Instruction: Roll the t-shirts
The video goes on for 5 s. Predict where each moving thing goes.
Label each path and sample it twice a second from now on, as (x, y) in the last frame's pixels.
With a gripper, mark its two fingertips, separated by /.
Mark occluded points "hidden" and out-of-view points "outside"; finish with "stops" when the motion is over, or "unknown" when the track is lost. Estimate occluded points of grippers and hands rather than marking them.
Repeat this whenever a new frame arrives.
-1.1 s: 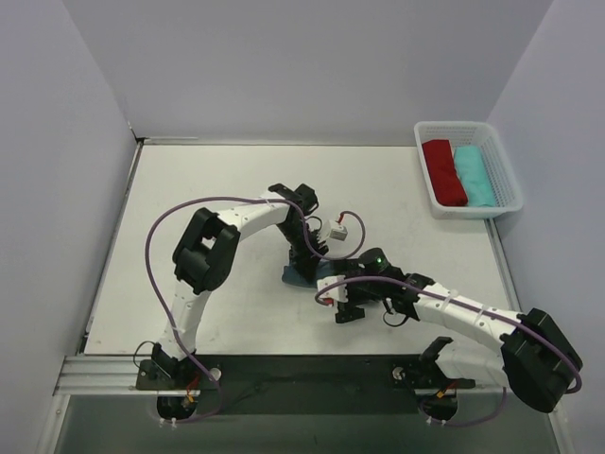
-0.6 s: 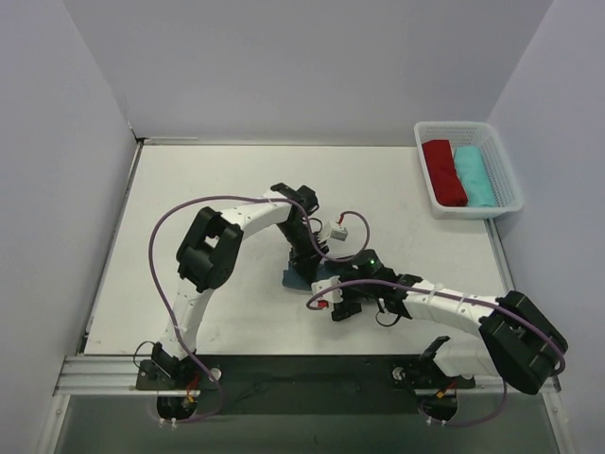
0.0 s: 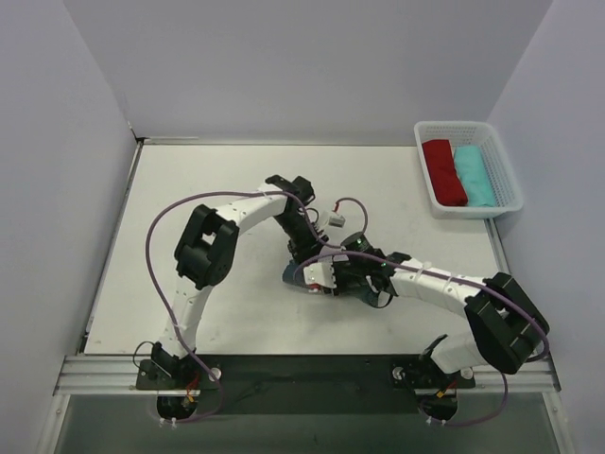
dark blue rolled t-shirt: (333, 283) (372, 231) (431, 181) (479, 149) (496, 146) (493, 155) (487, 161) (482, 168) hidden hidden hidden
robot's left gripper: (311, 269)/(314, 276) (237, 179)/(246, 184) (242, 213)/(250, 217) (243, 225)/(251, 228) (244, 231)/(252, 233) (245, 231)/(252, 233) (245, 230)/(253, 233) (243, 232)/(251, 235) (232, 219)/(239, 223) (229, 197)/(237, 204) (223, 193)/(232, 199)
robot's right gripper: (332, 282)/(332, 278) (361, 237)/(363, 232) (432, 177)/(436, 174) (484, 153)/(488, 151) (488, 146)/(492, 144) (488, 153)/(491, 149) (479, 165)/(482, 161) (467, 174)/(474, 168) (457, 184)/(476, 169) (439, 171)/(466, 157) (446, 175)/(446, 175)

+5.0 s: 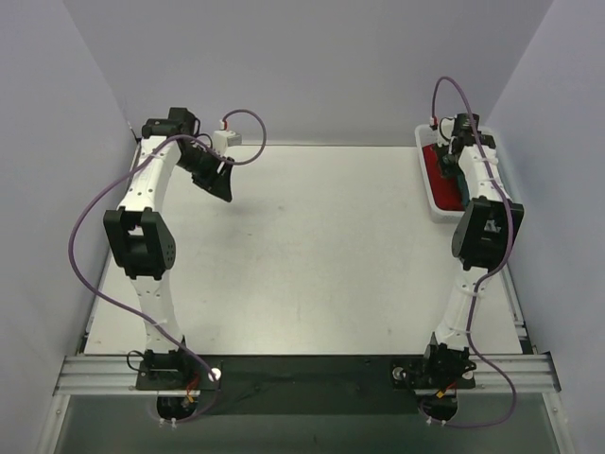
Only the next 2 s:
white plastic basket: (467, 173) (467, 173) (462, 173) (454, 174) (449, 174)
red rolled t-shirt: (443, 177) (443, 177) (437, 176) (430, 176) (424, 175)
robot's left gripper: (222, 193)/(232, 200) (222, 204)/(232, 210) (210, 213)/(220, 218) (199, 193)/(222, 202) (199, 210)/(223, 220)
robot's right gripper: (446, 176)/(446, 176) (465, 186)/(465, 186) (413, 176)/(429, 171) (341, 179)/(368, 172) (345, 194)/(373, 191)

